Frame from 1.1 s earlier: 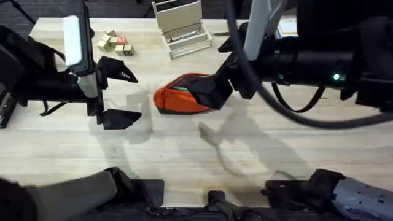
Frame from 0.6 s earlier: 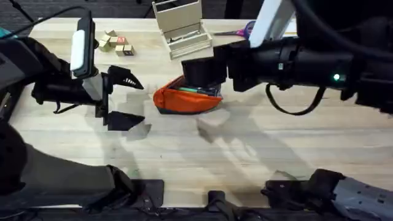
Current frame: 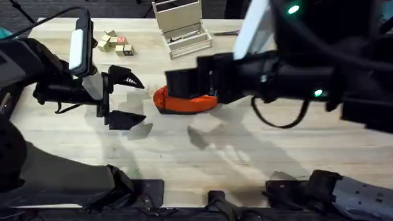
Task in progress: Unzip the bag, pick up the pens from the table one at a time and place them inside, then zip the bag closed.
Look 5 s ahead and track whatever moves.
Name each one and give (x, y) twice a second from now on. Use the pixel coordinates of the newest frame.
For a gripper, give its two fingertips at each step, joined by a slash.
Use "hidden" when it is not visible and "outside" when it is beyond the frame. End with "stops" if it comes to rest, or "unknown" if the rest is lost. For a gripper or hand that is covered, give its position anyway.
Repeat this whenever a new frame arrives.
robot's left gripper: (144, 87)/(146, 114) (143, 88)/(147, 113) (143, 88)/(147, 113) (143, 88)/(147, 113) (143, 88)/(147, 113) (143, 88)/(147, 113) (143, 88)/(147, 113) (143, 88)/(147, 113) (143, 86)/(148, 111) (153, 82)/(157, 108) (161, 83)/(164, 106)
robot's right gripper: (173, 79)/(208, 74) (162, 93)/(198, 84) (152, 93)/(187, 91) (141, 90)/(176, 90) (144, 100)/(171, 98) (153, 93)/(169, 93) (161, 92)/(163, 92) (162, 91)/(162, 91) (162, 84)/(162, 84) stops

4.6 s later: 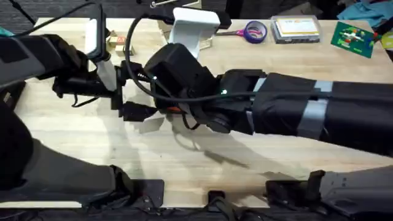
robot's left gripper: (155, 82)/(159, 107) (161, 86)/(164, 102) (163, 93)/(163, 93) (163, 92)/(163, 92) (163, 92)/(163, 92) (164, 92)/(164, 92) (166, 91)/(166, 91) (166, 91)/(166, 91) (164, 92)/(164, 92) (162, 81)/(165, 104) (162, 80)/(165, 104)
robot's right gripper: (162, 83)/(162, 83) (162, 83)/(162, 83) (168, 85)/(168, 85) (192, 79)/(192, 79) (211, 76)/(211, 76) (231, 77)/(231, 77) (239, 82)/(239, 82) (239, 84)/(239, 84) (248, 67)/(280, 70) (258, 63)/(293, 65) (265, 66)/(303, 65)

